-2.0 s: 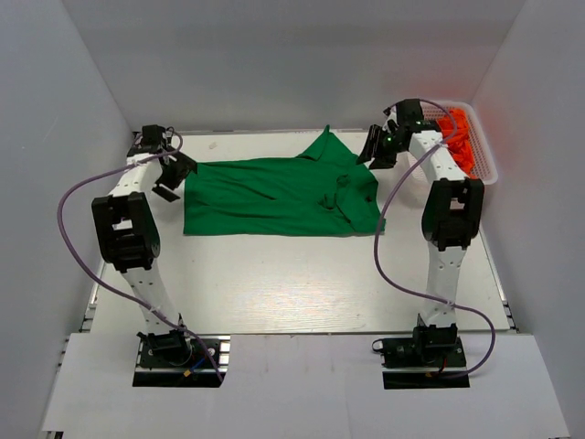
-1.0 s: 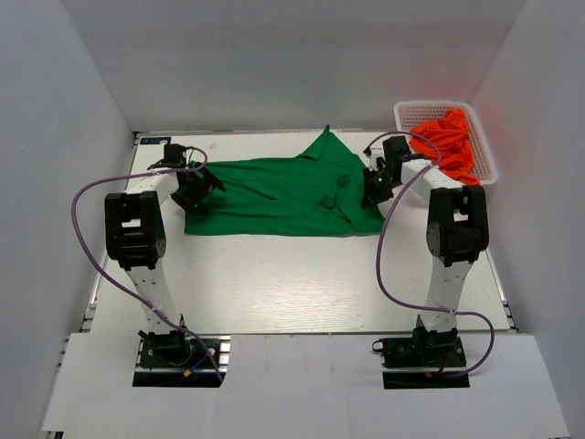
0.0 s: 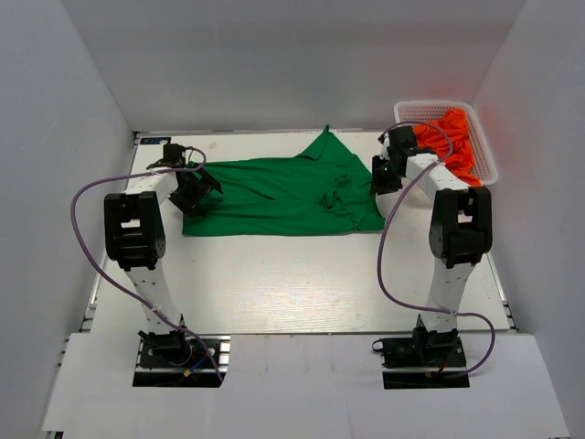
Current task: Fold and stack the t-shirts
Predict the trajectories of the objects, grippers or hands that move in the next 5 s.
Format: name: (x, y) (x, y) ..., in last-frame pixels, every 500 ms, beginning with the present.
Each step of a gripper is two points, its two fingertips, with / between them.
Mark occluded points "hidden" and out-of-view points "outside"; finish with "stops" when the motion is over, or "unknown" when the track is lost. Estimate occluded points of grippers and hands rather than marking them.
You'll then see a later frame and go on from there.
green t-shirt: (289, 194) (289, 194) (290, 198) (293, 227) (294, 239) stops
robot's left gripper: (203, 214)/(220, 194) (203, 213)/(220, 194) (201, 221)/(219, 202) (196, 253)/(217, 233) (180, 221)/(202, 200) (181, 230)/(203, 211) stops
robot's right gripper: (371, 192)/(378, 192) (354, 196)/(360, 197) (366, 222)/(369, 223) (372, 257)/(382, 262) (335, 245)/(345, 242) (335, 240)/(336, 239) (326, 227)/(326, 227) (331, 237)/(339, 234) (332, 238)/(333, 238) (325, 229)/(325, 229) (315, 227)/(318, 225)

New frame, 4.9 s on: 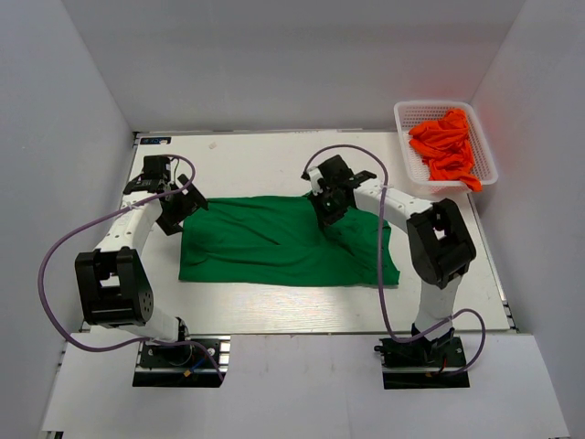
robot's left gripper: (184, 228)/(206, 209) (187, 227)/(209, 208) (202, 237)/(223, 220) (203, 247)/(224, 231) (201, 248)/(222, 230) (201, 247)/(221, 230) (178, 191)/(199, 173) (190, 200)/(195, 195) (197, 195)/(197, 195) (199, 181)/(199, 181) (197, 182)/(197, 182)
robot's right gripper: (319, 226)/(320, 225) (319, 218)/(333, 212) (352, 223)/(362, 221) (356, 221)/(358, 220) (368, 220)/(368, 220) (363, 217)/(372, 217) (339, 160)/(364, 160) (333, 153)/(356, 153) (331, 164)/(350, 165) (342, 156)/(342, 156) (338, 159)/(350, 160)

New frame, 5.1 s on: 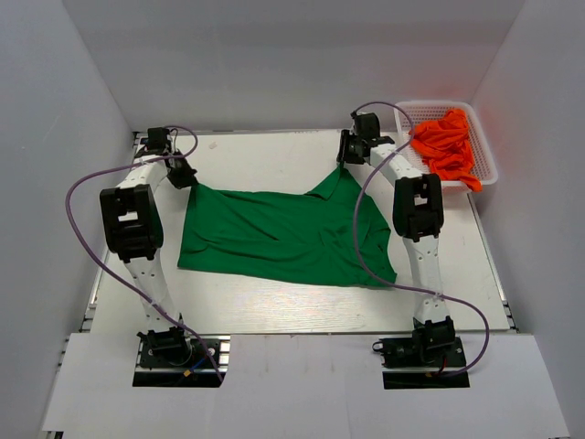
green t-shirt: (293, 234) (293, 234) (293, 233) (292, 242) (293, 247) (293, 248) (293, 248) (286, 237) (290, 243) (292, 248) (291, 251)
robot's left gripper: (197, 183)/(197, 183) (197, 183)/(197, 183) (192, 200)/(192, 200) (186, 226)/(186, 226) (183, 246)/(193, 235) (188, 229)/(194, 222) (192, 223)/(192, 223) (184, 179)/(184, 179) (189, 193)/(189, 193) (187, 222)/(187, 222) (187, 221)/(187, 221)
robot's right gripper: (338, 159)/(347, 160) (345, 158)/(345, 158) (367, 163)/(367, 163) (378, 198)/(378, 198) (374, 224)/(374, 224) (373, 223)/(373, 223) (372, 224)/(372, 224) (380, 200)/(380, 200) (384, 197)/(384, 197) (384, 230)/(384, 230) (377, 271)/(377, 271)

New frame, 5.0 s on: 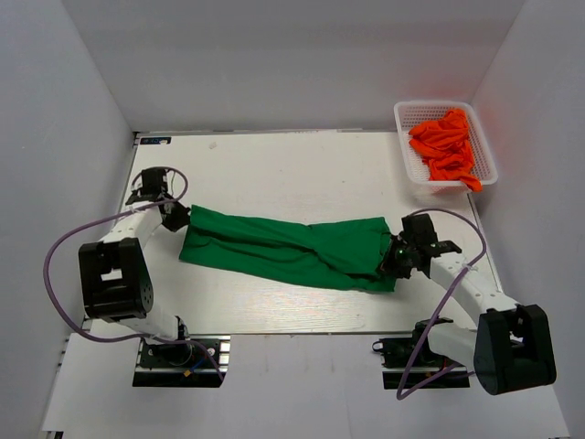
green t-shirt: (291, 252) (284, 244) (291, 251) (292, 254) (292, 254) (291, 254) (288, 253) (286, 255) (286, 255) (300, 232) (316, 212)
robot's left gripper: (187, 221)/(187, 221) (190, 179)/(190, 179) (190, 218)/(190, 218) (181, 233)/(188, 224) (183, 210)/(198, 186) (221, 219)/(238, 199) (205, 258)/(224, 237) (213, 290)/(235, 269) (205, 228)/(229, 212) (205, 225)/(229, 210) (218, 241)/(241, 227)
robot's right gripper: (377, 271)/(377, 271) (379, 215)/(379, 215) (378, 260)/(378, 260) (369, 274)/(381, 279) (363, 230)/(387, 238) (350, 253)/(372, 262) (343, 211)/(364, 221) (323, 172)/(344, 176) (315, 192)/(341, 193) (318, 200)/(343, 203) (326, 153)/(348, 151)

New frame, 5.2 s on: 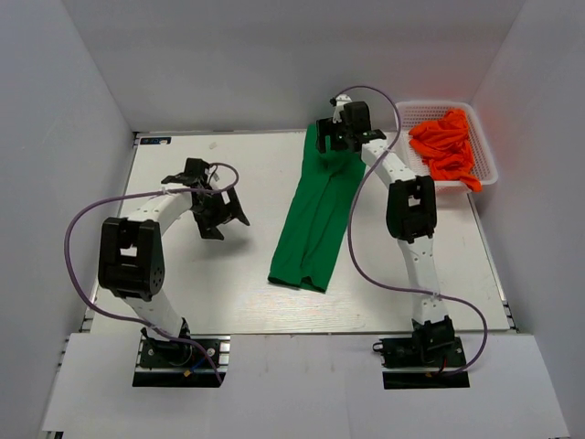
green t-shirt: (322, 206) (322, 206) (322, 206) (322, 207) (322, 206) (327, 188) (328, 182) stops
robot's left gripper: (226, 237)/(249, 224) (252, 265)/(276, 260) (266, 273)/(278, 272) (273, 277)/(273, 277) (274, 274)/(274, 274) (294, 218)/(294, 218) (304, 182)/(304, 182) (310, 172)/(310, 172) (308, 172)/(313, 171) (295, 161)/(318, 155) (303, 209)/(322, 201)
robot's right gripper: (317, 145)/(339, 140) (322, 223)/(345, 226) (317, 273)/(338, 281) (323, 287)/(324, 287) (326, 285)/(326, 285) (329, 242)/(329, 242) (339, 205)/(339, 205) (346, 195)/(346, 195) (345, 189)/(347, 190) (344, 174)/(364, 183) (329, 172)/(345, 182)

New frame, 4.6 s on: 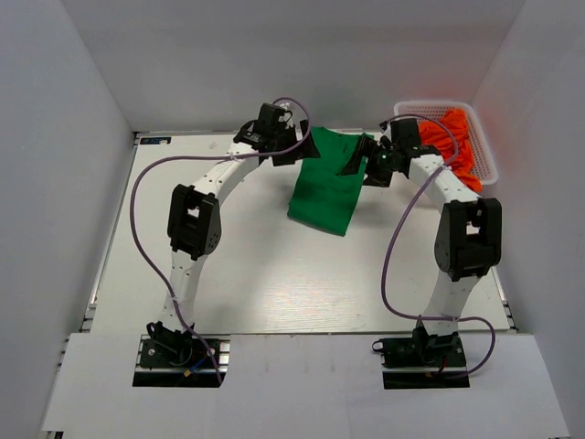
green t-shirt: (330, 181) (329, 180) (326, 186) (322, 200) (322, 204) (323, 204) (322, 205) (323, 214) (326, 218) stops
robot's left gripper: (297, 162)/(320, 156) (302, 208)/(321, 200) (299, 212)/(318, 205) (281, 232)/(304, 227) (266, 249)/(290, 245) (279, 250)/(284, 249) (283, 250)/(283, 250) (281, 251)/(281, 251) (283, 227)/(283, 227) (300, 195)/(300, 195) (306, 182)/(306, 182)
robot's right gripper: (341, 173)/(362, 182) (328, 175)/(344, 185) (328, 180)/(343, 191) (331, 205)/(351, 210) (328, 259)/(350, 265) (325, 261)/(335, 266) (333, 257)/(333, 257) (339, 262)/(339, 262) (336, 258)/(336, 258) (343, 236)/(343, 236) (354, 210)/(354, 210)

